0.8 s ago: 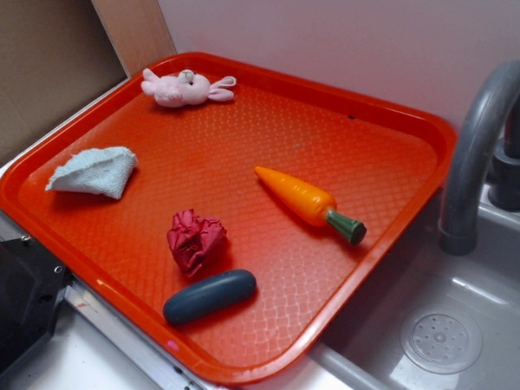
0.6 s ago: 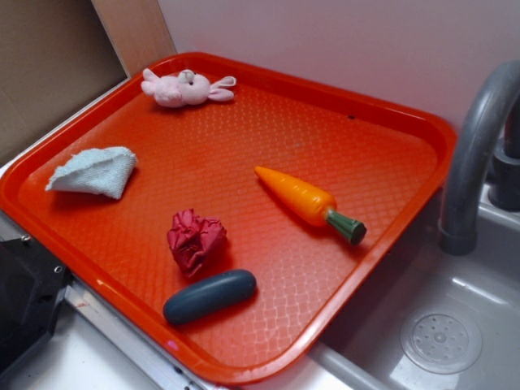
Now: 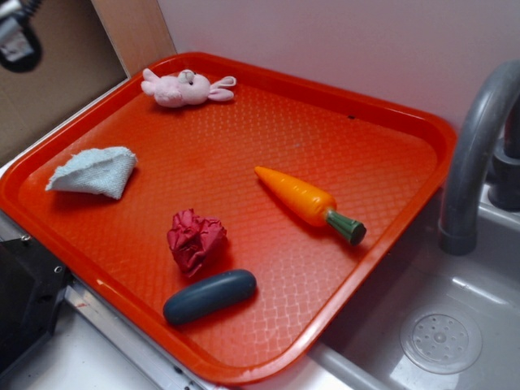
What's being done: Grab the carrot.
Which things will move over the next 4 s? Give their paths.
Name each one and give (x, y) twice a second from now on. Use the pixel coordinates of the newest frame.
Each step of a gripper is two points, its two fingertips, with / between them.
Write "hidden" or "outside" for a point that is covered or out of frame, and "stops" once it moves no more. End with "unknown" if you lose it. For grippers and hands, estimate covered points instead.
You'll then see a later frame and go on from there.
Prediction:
orange toy carrot: (309, 203) (309, 203) (309, 203) (309, 203) (309, 203) (313, 202) (316, 202) (211, 113) (148, 59)
robot's right gripper: (24, 16)/(41, 42) (157, 6)/(149, 54) (256, 60)/(218, 116) (295, 109)/(254, 159) (321, 155)/(280, 199) (330, 178)/(285, 219) (323, 183)/(294, 212) (226, 105)/(212, 133) (110, 40)/(118, 59)

